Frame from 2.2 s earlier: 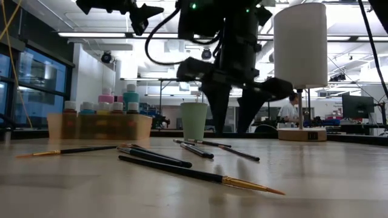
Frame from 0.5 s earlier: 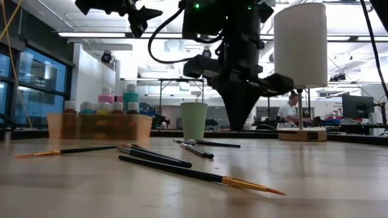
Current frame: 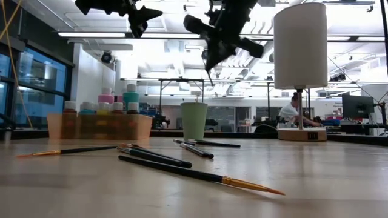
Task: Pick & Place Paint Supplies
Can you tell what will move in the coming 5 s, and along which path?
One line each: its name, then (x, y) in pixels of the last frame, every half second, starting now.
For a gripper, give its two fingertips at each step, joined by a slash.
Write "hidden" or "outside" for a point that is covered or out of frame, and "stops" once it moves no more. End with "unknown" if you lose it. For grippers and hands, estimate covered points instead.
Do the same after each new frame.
thin dark paintbrush: (209, 75) (202, 97) (195, 104) (189, 111) (187, 113) stops
robot's right gripper: (207, 71)/(208, 71) (199, 69)/(199, 69) (192, 81)/(193, 82) (191, 82)/(196, 84) (207, 90)/(211, 92) (205, 113)/(211, 115) (195, 125)/(202, 125) (195, 135)/(200, 134) (197, 142)/(202, 141) (218, 148)/(223, 146) (225, 149)/(226, 149)

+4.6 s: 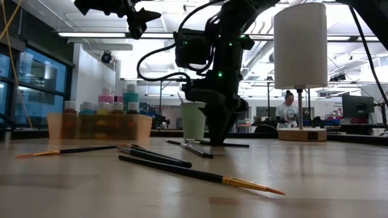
black paintbrush with silver ferrule: (219, 144) (219, 144) (215, 139) (192, 139) (186, 151) (210, 151) (224, 151) (229, 151) (226, 151) (228, 151) (230, 151)
black paintbrush with silver ferrule: (205, 142) (205, 142) (205, 142) (205, 142) (205, 142) (205, 142) (205, 142) (206, 142) (217, 143) (195, 144) (196, 148)
black paintbrush with gold ferrule: (202, 176) (202, 176) (202, 176) (197, 177) (189, 180) stops
flat black paintbrush: (154, 157) (154, 157) (154, 157) (146, 157) (133, 157) stops
robot's right gripper: (219, 148)/(223, 147) (225, 150)/(226, 149) (225, 142)/(225, 142) (219, 116)/(219, 116) (203, 110)/(206, 111) (204, 124)/(213, 126) (203, 133)/(211, 134) (212, 146)/(220, 145) (232, 149)/(232, 149) (231, 132)/(231, 132) (213, 124)/(213, 124)

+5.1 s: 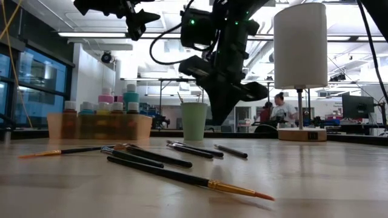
black paintbrush with silver ferrule: (231, 151) (231, 151) (231, 151) (233, 151) (245, 152) (239, 139) (203, 92) (198, 80) (196, 97) (193, 110) (191, 117)
robot's right gripper: (217, 124)/(218, 125) (207, 124)/(221, 128) (209, 140)/(222, 142) (216, 149)/(226, 149) (226, 153)/(227, 153) (223, 140)/(223, 140) (194, 73)/(194, 73) (195, 51)/(195, 51) (191, 72)/(191, 72) (189, 73)/(195, 75) (186, 61)/(193, 68)

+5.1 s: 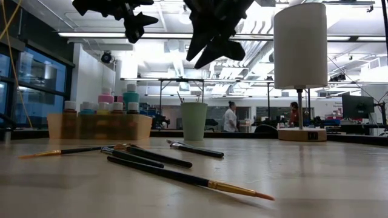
black paintbrush with silver ferrule: (194, 148) (194, 148) (194, 148) (194, 148) (194, 148) (194, 148) (194, 148) (198, 146) (226, 145) (245, 146) (265, 146)
dark-bristled black paintbrush: (186, 146) (186, 146) (186, 146) (186, 146) (186, 146) (186, 146) (186, 146) (194, 145) (215, 144) (234, 144) (253, 145)
robot's left gripper: (157, 20)/(153, 3) (157, 20)/(153, 4) (152, 35)/(149, 19) (158, 76)/(162, 63) (156, 108)/(169, 98) (160, 129)/(175, 121) (167, 143)/(182, 135) (188, 141)/(202, 129) (202, 144)/(215, 130) (177, 76)/(185, 63) (146, 51)/(151, 40)
robot's right gripper: (188, 60)/(195, 67) (188, 58)/(197, 66) (190, 55)/(197, 61) (252, 43)/(258, 46) (289, 37)/(295, 40) (296, 38)/(301, 41) (296, 39)/(300, 41) (295, 38)/(299, 41) (286, 34)/(291, 38) (263, 72)/(270, 75) (254, 127)/(269, 127)

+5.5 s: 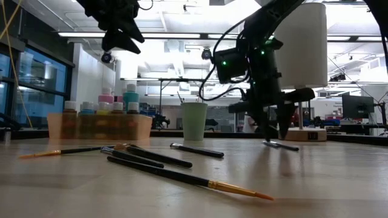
black paintbrush with silver ferrule: (283, 146) (291, 146) (296, 146) (297, 146) (296, 142) (299, 142) (290, 146) (295, 146) (290, 146) stops
dark-bristled black paintbrush: (270, 145) (259, 145) (250, 145) (245, 145) stops
robot's right gripper: (270, 141)/(284, 138) (272, 148)/(286, 145) (278, 148)/(291, 145) (283, 151)/(290, 149) (284, 151)/(284, 151) (277, 145)/(277, 145) (258, 125)/(258, 125) (266, 126)/(271, 126) (270, 143)/(280, 142) (260, 141)/(267, 142) (249, 140)/(254, 141)

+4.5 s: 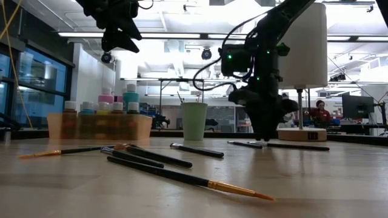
black paintbrush with silver ferrule: (289, 146) (289, 146) (289, 146) (289, 146) (288, 146) (288, 145) (283, 134) (249, 101) (226, 100) (203, 98) (198, 100)
robot's right gripper: (260, 141)/(267, 142) (249, 140)/(254, 141) (247, 145)/(252, 146) (248, 147)/(252, 146) (248, 146)/(251, 146) (245, 146)/(245, 146) (244, 136)/(244, 136) (211, 70)/(211, 71) (193, 51)/(193, 51) (194, 69)/(194, 69) (194, 73)/(194, 73)

